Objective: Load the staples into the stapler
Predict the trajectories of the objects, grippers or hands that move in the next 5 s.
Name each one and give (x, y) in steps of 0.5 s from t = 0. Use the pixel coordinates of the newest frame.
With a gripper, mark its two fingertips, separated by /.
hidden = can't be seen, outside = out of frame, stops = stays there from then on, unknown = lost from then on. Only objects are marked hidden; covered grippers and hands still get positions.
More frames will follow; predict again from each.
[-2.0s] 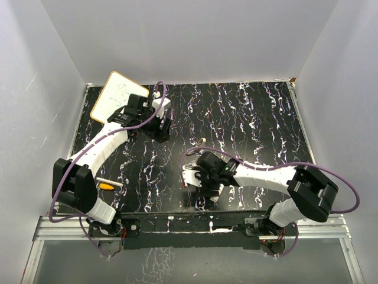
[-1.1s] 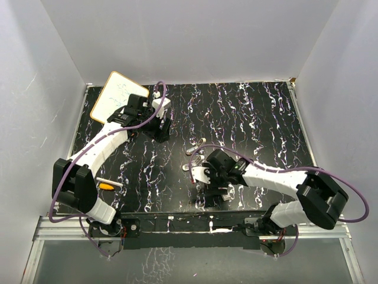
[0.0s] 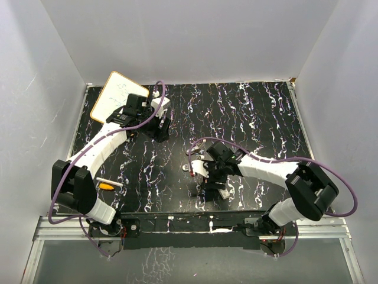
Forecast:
robot's left gripper: (158, 130)/(169, 137) (158, 130)/(169, 137) (158, 130)/(169, 137) (158, 130)/(169, 137) (157, 130)/(169, 137) (157, 130)/(169, 138) (160, 123)/(171, 131) (177, 108)/(183, 117) (185, 114)/(187, 119) stops
robot's right gripper: (213, 188)/(212, 175) (217, 184)/(217, 171) (215, 188)/(214, 174) (213, 190)/(211, 180) (213, 189)/(212, 184) (212, 188)/(212, 185) (208, 171)/(208, 169) (198, 133)/(199, 131) (190, 125)/(190, 123) (189, 122)/(189, 121) (188, 120)/(188, 119)

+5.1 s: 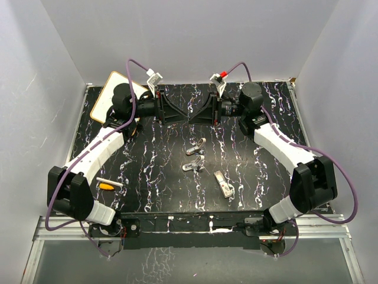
robot's left gripper: (187, 115)/(188, 118) (188, 117)/(189, 119) (188, 117)/(189, 120) (188, 118)/(189, 119) (188, 118)/(188, 119) (188, 118)/(188, 119) (188, 134)/(189, 135) (191, 155)/(192, 157) (190, 159)/(191, 161) (191, 161)/(192, 162) (190, 163)/(191, 164)
robot's right gripper: (188, 120)/(188, 119) (188, 120)/(188, 119) (188, 122)/(188, 121) (188, 122)/(188, 121) (188, 122)/(188, 121) (188, 125)/(189, 121) (215, 120)/(218, 114) (228, 136)/(233, 131) (231, 134)/(237, 128) stops

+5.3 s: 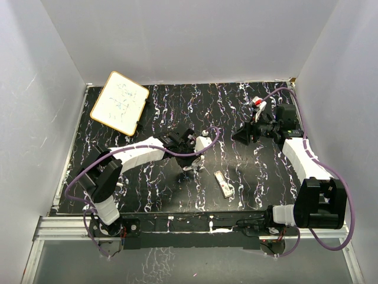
robot's left gripper: (190, 163)/(191, 165) (190, 162)/(191, 164) (190, 162)/(191, 164) (191, 163)/(191, 165) (190, 164)/(191, 166) (190, 164)/(191, 166) (189, 162)/(192, 169) (182, 157)/(187, 167) (175, 141)/(180, 149) (182, 144)/(186, 152) (187, 149)/(189, 155)
robot's right gripper: (232, 136)/(237, 131) (232, 136)/(237, 131) (232, 136)/(237, 131) (232, 137)/(237, 131) (232, 137)/(237, 131) (232, 137)/(238, 131) (232, 137)/(238, 131) (232, 137)/(238, 131) (211, 142)/(217, 136) (202, 140)/(207, 137) (201, 141)/(204, 139)

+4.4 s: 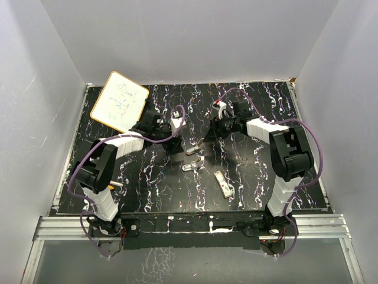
robot's left gripper: (180, 143)/(184, 150) (186, 148)/(188, 154) (188, 151)/(190, 155) (189, 151)/(190, 154) (189, 151)/(190, 154) (189, 151)/(190, 154) (189, 151)/(190, 154) (185, 150)/(188, 160) (167, 140)/(173, 151) (164, 142)/(170, 152) (162, 140)/(169, 151)
robot's right gripper: (203, 140)/(209, 137) (201, 141)/(204, 139) (201, 141)/(204, 140) (199, 142)/(201, 140) (195, 143)/(199, 140) (192, 146)/(196, 143) (192, 150)/(198, 144) (199, 146)/(203, 132) (199, 151)/(198, 137) (195, 151)/(193, 141) (194, 156)/(192, 147)

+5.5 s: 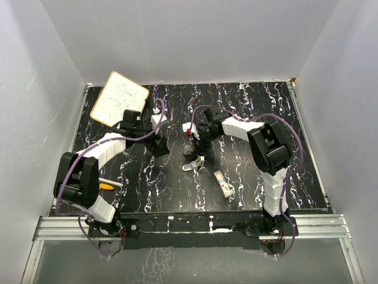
small beige stapler: (191, 150) (186, 138) (181, 126) (179, 121) (180, 123) (181, 123) (184, 126) (195, 141) (197, 143) stops
robot's left gripper: (161, 139)/(170, 152) (160, 121)/(170, 124) (175, 121)/(180, 113) (179, 120)/(180, 117) (179, 125)/(182, 117) (182, 126)/(183, 124) (177, 130)/(182, 120) (151, 126)/(163, 128) (152, 136)/(163, 146) (168, 146)/(174, 161) (178, 161)/(180, 176)
robot's right gripper: (194, 153)/(193, 149) (191, 138)/(192, 133) (182, 126)/(185, 122) (181, 126)/(184, 122) (183, 129)/(185, 125) (183, 129)/(185, 124) (186, 132)/(187, 127) (200, 145)/(201, 141) (201, 147)/(202, 141) (207, 149)/(209, 136) (207, 156)/(209, 149)

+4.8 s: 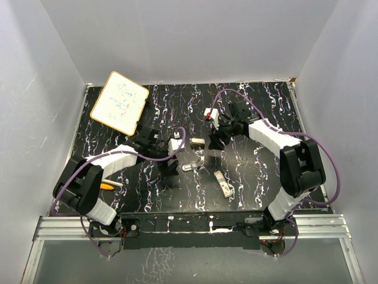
robot's left gripper: (176, 159)/(179, 173) (183, 163)/(184, 176) (185, 162)/(186, 170) (186, 164)/(187, 168) (188, 162)/(189, 167) (191, 160)/(193, 166) (190, 156)/(194, 167) (184, 153)/(191, 170) (170, 144)/(174, 160) (161, 147)/(167, 161) (160, 145)/(166, 157)
robot's right gripper: (208, 148)/(211, 139) (205, 158)/(207, 153) (199, 160)/(200, 157) (197, 161)/(198, 159) (201, 158)/(202, 154) (196, 157)/(196, 155) (192, 163)/(192, 161) (198, 159)/(201, 148) (197, 166)/(199, 150) (192, 165)/(191, 153) (191, 165)/(190, 157)

